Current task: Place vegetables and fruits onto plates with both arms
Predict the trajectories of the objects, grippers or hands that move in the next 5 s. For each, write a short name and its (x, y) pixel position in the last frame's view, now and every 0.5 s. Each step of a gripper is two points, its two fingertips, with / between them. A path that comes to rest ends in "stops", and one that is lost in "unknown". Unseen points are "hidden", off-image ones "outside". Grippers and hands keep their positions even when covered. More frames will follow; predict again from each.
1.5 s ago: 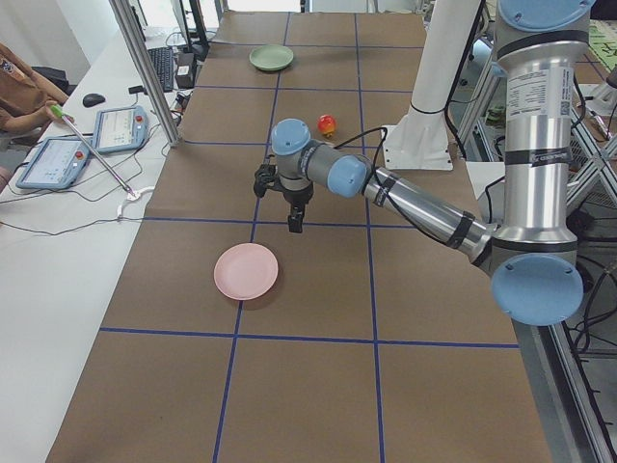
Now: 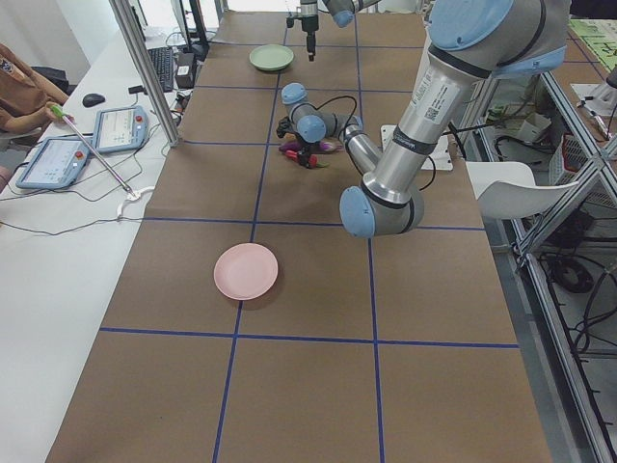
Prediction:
red chili pepper: (304, 159) (304, 159) (305, 159) (298, 169) (288, 184) (280, 202) (273, 222) (273, 225) (273, 227) (269, 240) (257, 255)
red pomegranate: hidden hidden (327, 124) (327, 124) (327, 124) (327, 124) (327, 124) (327, 124) (327, 124) (323, 118) (308, 97)
robot's left gripper: (310, 168)/(319, 152) (309, 168)/(318, 153) (305, 169)/(313, 156) (303, 165)/(307, 159) (293, 189)/(295, 181) (281, 223)/(283, 214) (279, 230)/(282, 221) (279, 230)/(281, 221) (279, 231)/(281, 222) (277, 251)/(279, 242) (255, 262)/(257, 253)
robot's right gripper: (312, 61)/(314, 57) (315, 69)/(317, 63) (316, 70)/(317, 64) (317, 73)/(319, 67) (319, 91)/(323, 84) (330, 113)/(335, 107) (330, 119)/(334, 112) (324, 124)/(329, 117) (325, 126)/(329, 119) (323, 121)/(327, 116) (304, 98)/(310, 93)

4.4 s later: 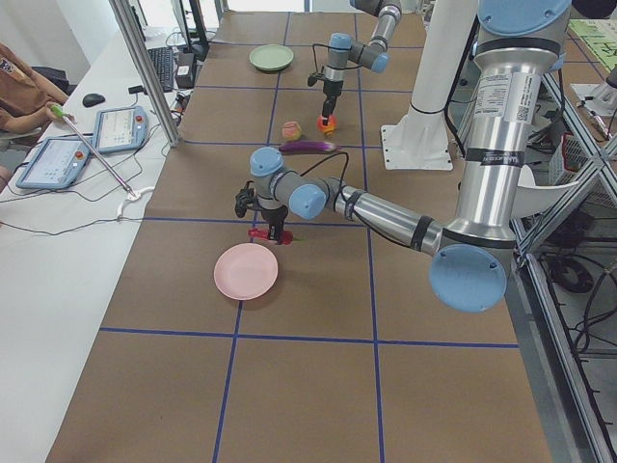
red chili pepper: (273, 235) (260, 251) (247, 267) stops
purple eggplant: (308, 147) (308, 147) (308, 147) (308, 147) (308, 147) (308, 147) (308, 146) (308, 146) (298, 163) (282, 192) (267, 221)
red pomegranate: (327, 123) (312, 103) (297, 82) (282, 65) (278, 59) (274, 53) (273, 50) (282, 53) stops
robot's left gripper: (278, 243)/(280, 234) (262, 262)/(263, 253) (243, 262)/(246, 246) (248, 222)/(249, 201) (279, 172)/(279, 153) (303, 147)/(304, 131) (309, 148)/(310, 134) (311, 151)/(312, 142) (298, 146)/(298, 140) (275, 178)/(276, 171) (267, 222)/(268, 215)
robot's right gripper: (325, 124)/(329, 119) (309, 104)/(314, 99) (295, 82)/(300, 78) (280, 66)/(285, 60) (272, 48)/(275, 42) (273, 44)/(276, 37) (273, 44)/(277, 36) (272, 44)/(275, 36) (272, 50)/(277, 45) (284, 74)/(289, 68) (293, 91)/(299, 84)

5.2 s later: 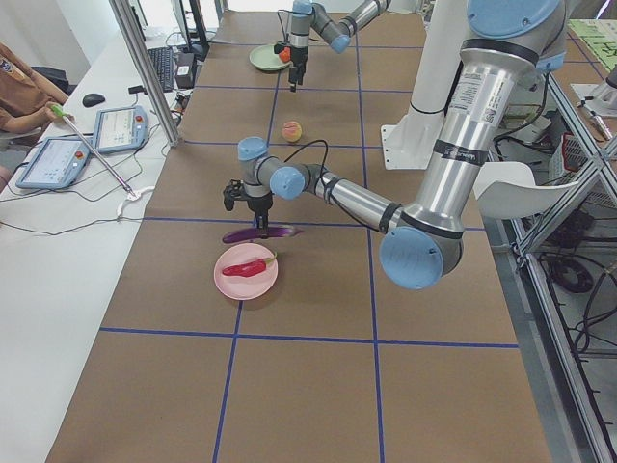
red chili pepper: (247, 267) (249, 274) (251, 280) stops
purple eggplant: (260, 233) (255, 246) (253, 257) stops
yellow-pink peach: (291, 131) (291, 131) (291, 131) (291, 131) (291, 131) (291, 131) (290, 129) (286, 123) (280, 110) (272, 81) (264, 51)
robot's left gripper: (265, 236)/(265, 229) (256, 259)/(257, 250) (253, 259)/(254, 239) (256, 239)/(256, 219) (262, 226)/(262, 206) (263, 225)/(263, 205) (263, 223)/(264, 203) (266, 221)/(266, 201) (268, 217)/(268, 197) (271, 210)/(271, 190) (273, 207)/(272, 187)
robot's right gripper: (294, 92)/(300, 85) (297, 95)/(303, 88) (299, 107)/(307, 101) (296, 120)/(304, 113) (288, 124)/(298, 118) (285, 129)/(297, 123) (288, 133)/(299, 126) (288, 133)/(298, 128) (273, 110)/(284, 106) (259, 72)/(267, 67) (261, 52)/(268, 46)

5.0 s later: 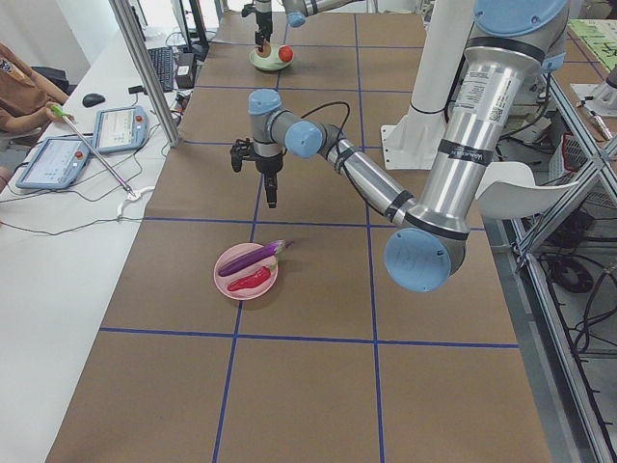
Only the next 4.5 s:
robot's left gripper: (273, 207)/(272, 187) (274, 208)/(274, 189) (281, 215)/(284, 194) (277, 242)/(285, 217) (278, 285)/(288, 255) (280, 299)/(290, 267) (286, 300)/(295, 268) (288, 299)/(296, 267) (287, 299)/(295, 267) (284, 293)/(293, 261)
robot's right gripper: (262, 52)/(269, 45) (268, 54)/(275, 45) (263, 40)/(270, 33) (270, 16)/(274, 11) (286, 4)/outside (297, 0)/outside stops

